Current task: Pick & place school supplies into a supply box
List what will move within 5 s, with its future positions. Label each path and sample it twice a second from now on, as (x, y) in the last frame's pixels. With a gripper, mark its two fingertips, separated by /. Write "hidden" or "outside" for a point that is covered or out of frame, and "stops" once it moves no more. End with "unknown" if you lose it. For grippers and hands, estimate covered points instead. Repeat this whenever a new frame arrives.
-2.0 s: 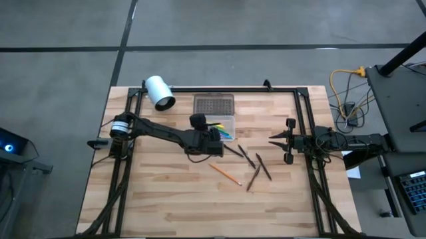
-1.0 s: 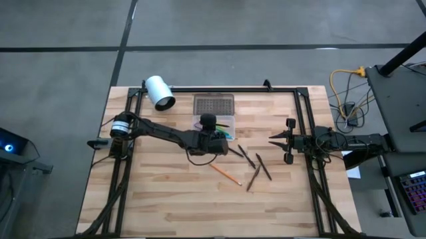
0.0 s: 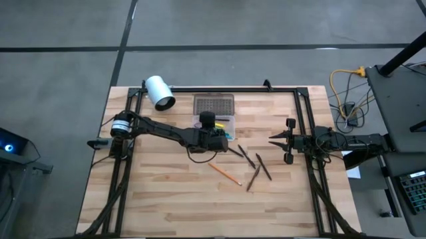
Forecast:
black pen: (232, 150) (232, 150) hidden hidden (232, 150) (232, 150) (232, 149) (231, 153) (230, 155) (226, 148) (221, 138)
robot's left gripper: (212, 119)/(212, 122) (217, 122)/(217, 125) (233, 140)/(233, 142) (232, 146)/(232, 149) (232, 149)/(232, 152) (234, 149)/(233, 151) (233, 146)/(232, 148) (232, 151)/(232, 153) (230, 155)/(230, 156) (228, 146)/(228, 146) (222, 133)/(222, 133)

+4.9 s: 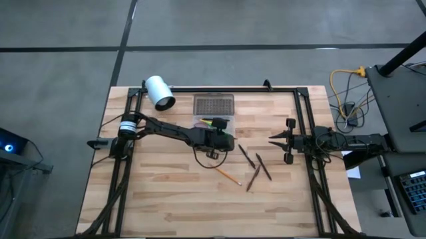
black pen: (222, 139) (218, 135) (215, 130) stops
robot's left gripper: (223, 134)/(223, 134) (218, 128)/(218, 128) (217, 128)/(217, 129) (220, 136)/(220, 138) (224, 152)/(223, 154) (222, 164)/(221, 166) (217, 165)/(216, 167) (216, 166)/(215, 167) (215, 169)/(215, 169) (218, 166)/(218, 166) (217, 164)/(217, 164)

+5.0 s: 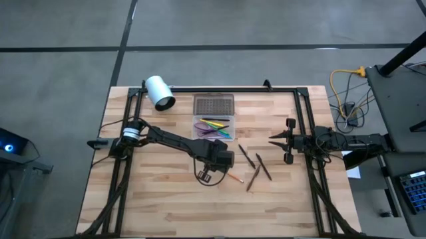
orange pencil: (227, 173) (227, 173) (227, 173) (227, 173) (227, 173) (227, 173) (227, 173) (227, 173) (228, 171) (232, 163) (231, 150)
robot's left gripper: (217, 164)/(217, 164) (217, 165)/(217, 165) (209, 164)/(209, 165) (209, 159)/(207, 162) (210, 160)/(209, 163) (212, 161)/(210, 164) (211, 163)/(210, 165) (210, 164)/(210, 164) (212, 161)/(212, 161) (215, 153)/(215, 153) (216, 143)/(216, 143)

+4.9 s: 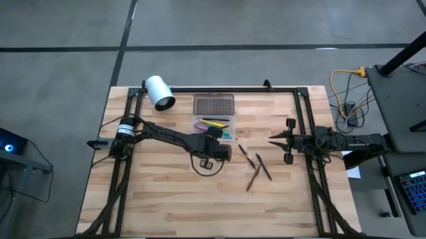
orange pencil: (232, 153) (227, 141) (221, 131) (213, 125) stops
robot's left gripper: (216, 145)/(216, 145) (211, 137)/(211, 137) (203, 133)/(203, 133) (200, 130)/(200, 130) (198, 133)/(198, 133) (198, 133)/(198, 133) (198, 134)/(198, 134) (198, 134)/(199, 134) (199, 134)/(200, 135) (200, 134)/(201, 137) (212, 137)/(213, 140)

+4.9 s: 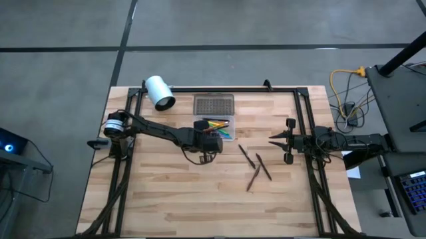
robot's left gripper: (210, 137)/(211, 140) (217, 135)/(218, 139) (214, 156)/(213, 160) (185, 150)/(184, 154) (165, 139)/(165, 144) (160, 138)/(159, 143) (156, 137)/(155, 142) (160, 141)/(159, 146) (164, 145)/(164, 149) (169, 145)/(168, 149) (170, 145)/(170, 150)

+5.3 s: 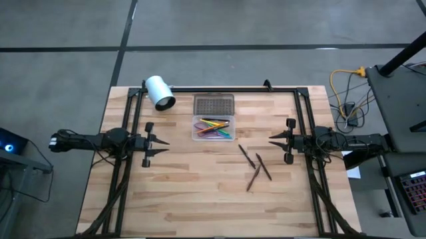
robot's right gripper: (268, 141)/(268, 139) (268, 141)/(268, 139) (268, 141)/(268, 139) (268, 141)/(269, 138) (327, 133)/(327, 130) (310, 84)/(312, 82) (295, 87)/(297, 85) (277, 112)/(279, 110) (270, 124)/(272, 123) (266, 129)/(268, 128) (262, 132)/(264, 131)

